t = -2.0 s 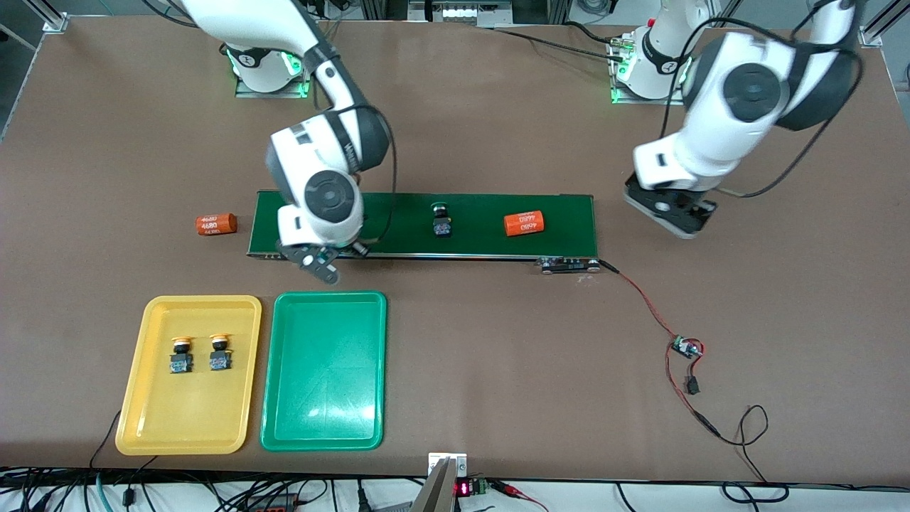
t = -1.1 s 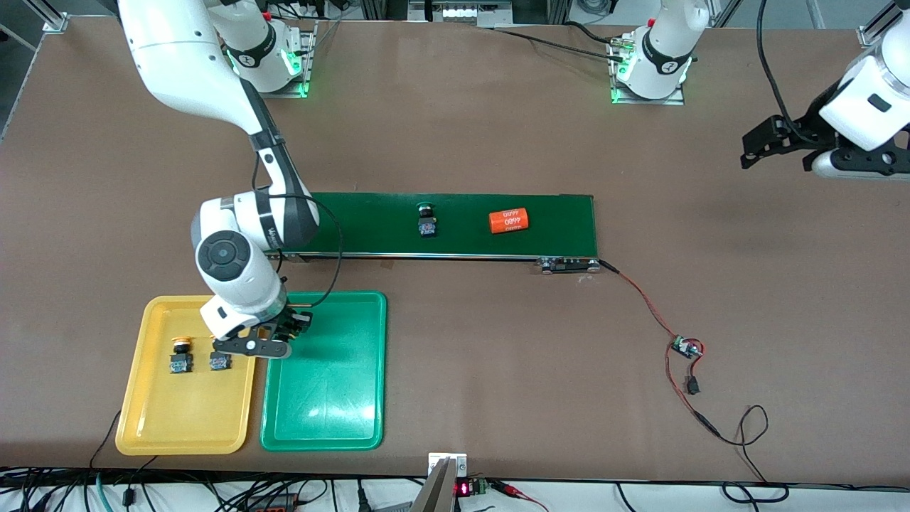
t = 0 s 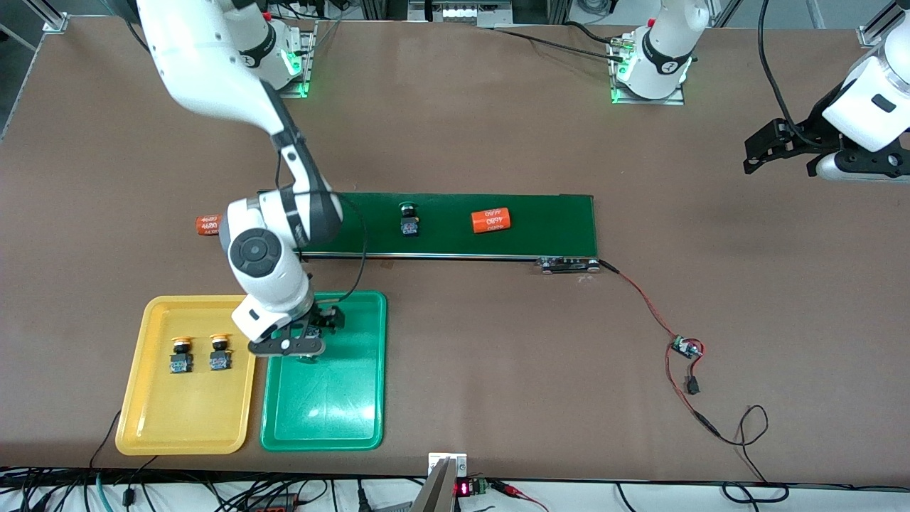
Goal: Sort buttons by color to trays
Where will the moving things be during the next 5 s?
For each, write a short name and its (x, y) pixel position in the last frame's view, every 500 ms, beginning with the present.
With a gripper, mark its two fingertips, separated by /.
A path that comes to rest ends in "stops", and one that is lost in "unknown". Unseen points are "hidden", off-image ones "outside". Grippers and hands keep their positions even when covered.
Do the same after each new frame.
orange cylinder: (491, 220) (483, 220) (474, 220) (465, 220) (457, 220) (448, 219) (440, 219) (431, 219) (422, 219) (414, 219) (405, 219)
green-capped black push button: (409, 220) (401, 219) (392, 219) (383, 219) hidden hidden hidden hidden hidden hidden (335, 361)
robot's right gripper: (288, 331)/(330, 331) (343, 262)/(387, 262) (358, 223)/(398, 225) (358, 218)/(395, 221) (372, 212)/(401, 215) (366, 227)/(379, 229) (344, 274)/(359, 276) (309, 331)/(324, 331) (322, 350)/(336, 349) (326, 355)/(343, 353) (312, 353)/(353, 352)

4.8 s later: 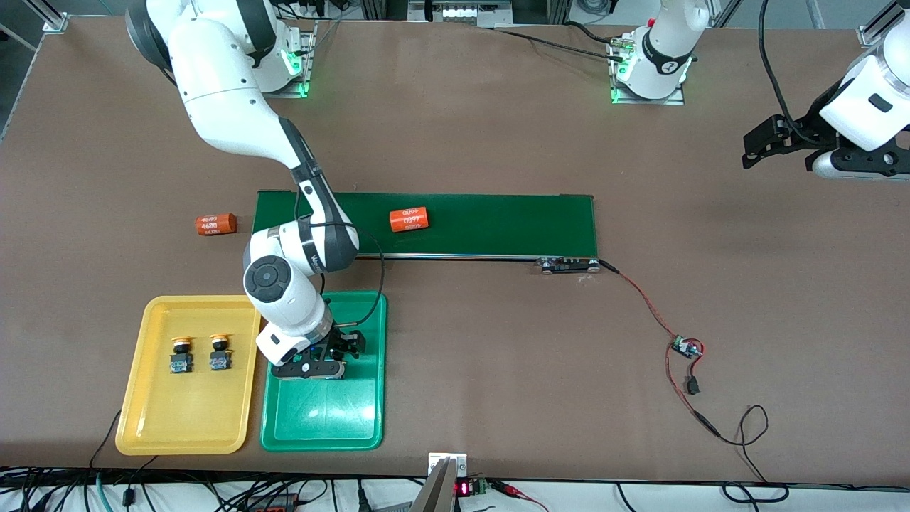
orange cylinder: (408, 219) (400, 219) (391, 219) (382, 219) (374, 219) (366, 219) (357, 219) (349, 218) (341, 218) (334, 218) (326, 218)
robot's right gripper: (320, 356)/(353, 355) (278, 339)/(324, 339) (194, 310)/(244, 317) (74, 261)/(128, 268) (31, 218)/(89, 225) (40, 209)/(98, 215) (42, 187)/(99, 191) (61, 185)/(117, 187) (58, 182)/(115, 184) stops

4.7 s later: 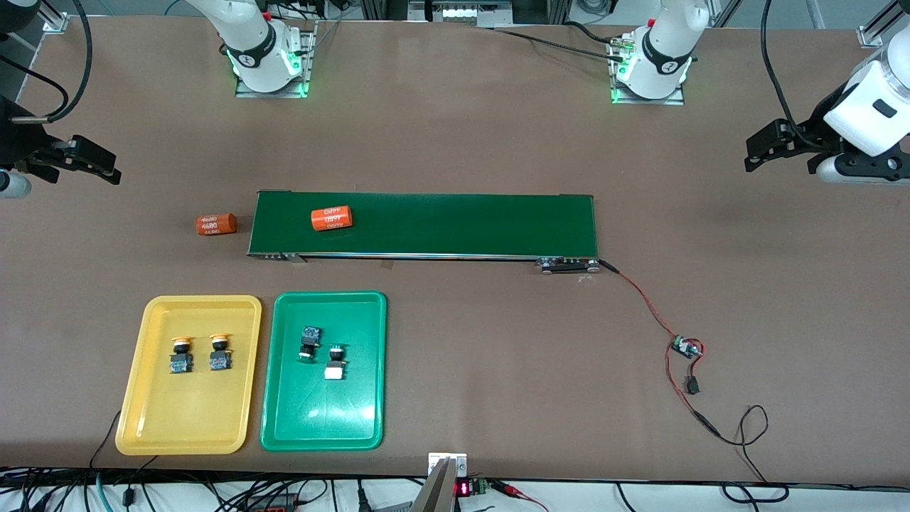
orange cylinder: (331, 218) (323, 218) (315, 218) (306, 218) (297, 218) (290, 217) (283, 216) (274, 216) (266, 216) (257, 216) (240, 225)

